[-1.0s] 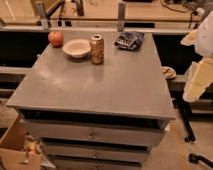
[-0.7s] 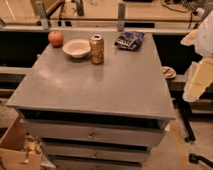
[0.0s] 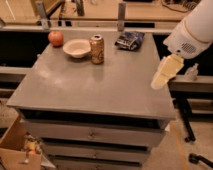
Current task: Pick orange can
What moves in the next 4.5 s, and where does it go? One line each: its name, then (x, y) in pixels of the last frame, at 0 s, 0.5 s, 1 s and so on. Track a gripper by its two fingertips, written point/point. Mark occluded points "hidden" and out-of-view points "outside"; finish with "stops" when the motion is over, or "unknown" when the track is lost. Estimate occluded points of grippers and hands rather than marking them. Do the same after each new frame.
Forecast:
robot gripper: (155, 86)/(165, 42) (145, 82)/(161, 41) (131, 76)/(151, 40) (116, 70)/(137, 38) (101, 64)/(123, 36) (94, 61)/(115, 35) (87, 58)/(108, 35) (83, 56)/(103, 36) (79, 54)/(98, 37) (82, 50)/(95, 42)

